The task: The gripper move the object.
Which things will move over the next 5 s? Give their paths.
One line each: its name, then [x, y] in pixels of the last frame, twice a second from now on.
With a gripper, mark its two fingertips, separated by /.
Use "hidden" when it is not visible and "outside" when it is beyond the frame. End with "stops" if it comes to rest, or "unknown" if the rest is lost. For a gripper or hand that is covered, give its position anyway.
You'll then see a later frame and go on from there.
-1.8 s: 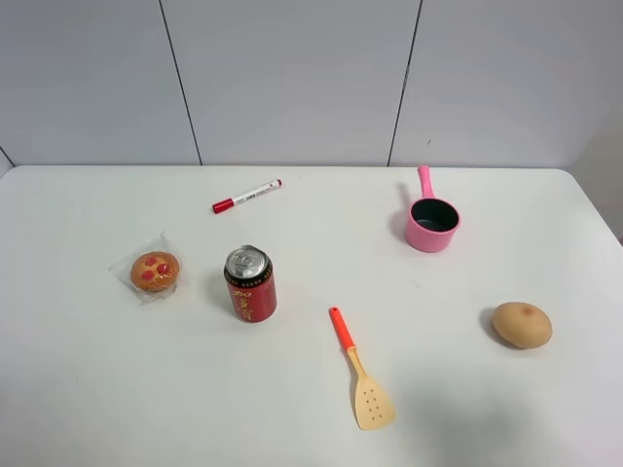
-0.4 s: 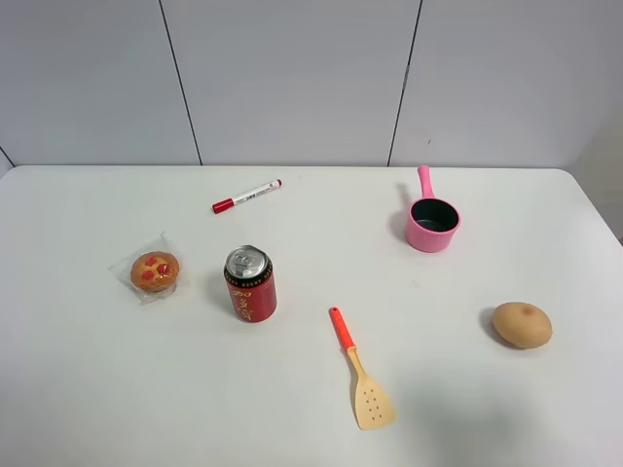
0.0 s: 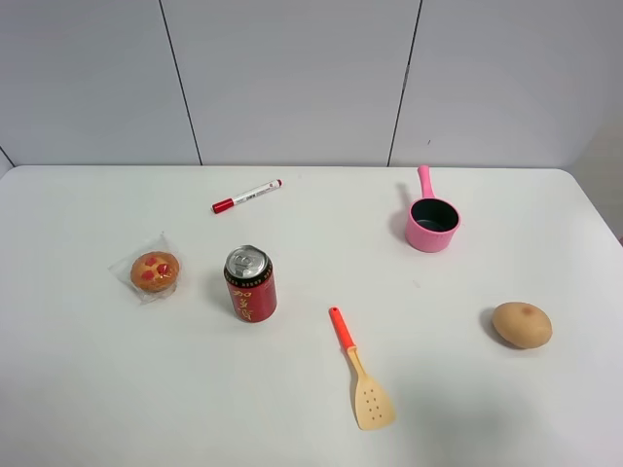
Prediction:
tan potato: [522, 325] [522, 325] [522, 325] [522, 325] [522, 325] [522, 325] [522, 325] [521, 326] [533, 310] [512, 234] [426, 155]
black robot gripper: outside outside [589, 291]/[621, 292] [560, 303]/[609, 302] [531, 315]/[595, 312] [502, 326]/[582, 323] [490, 335]/[564, 331] [504, 332]/[541, 321] [526, 314]/[547, 301] [509, 237]/[524, 221] [423, 159]/[438, 141]

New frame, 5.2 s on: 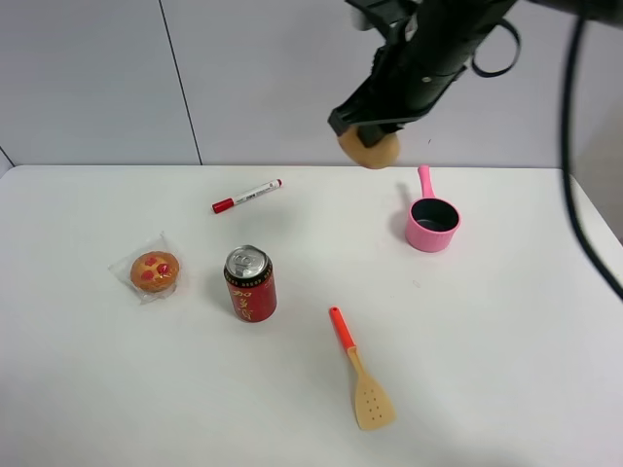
tan potato: [369, 143] [327, 174] [285, 205] [251, 229] stops
black robot gripper: [367, 146]/[380, 129] [325, 177]/[338, 162] [283, 207]/[296, 194] [248, 228]/[265, 214] [244, 211]/[278, 187] [239, 195]/[291, 159] [243, 117]/[314, 82] [277, 98]/[353, 61] [385, 96]/[469, 64] outside outside

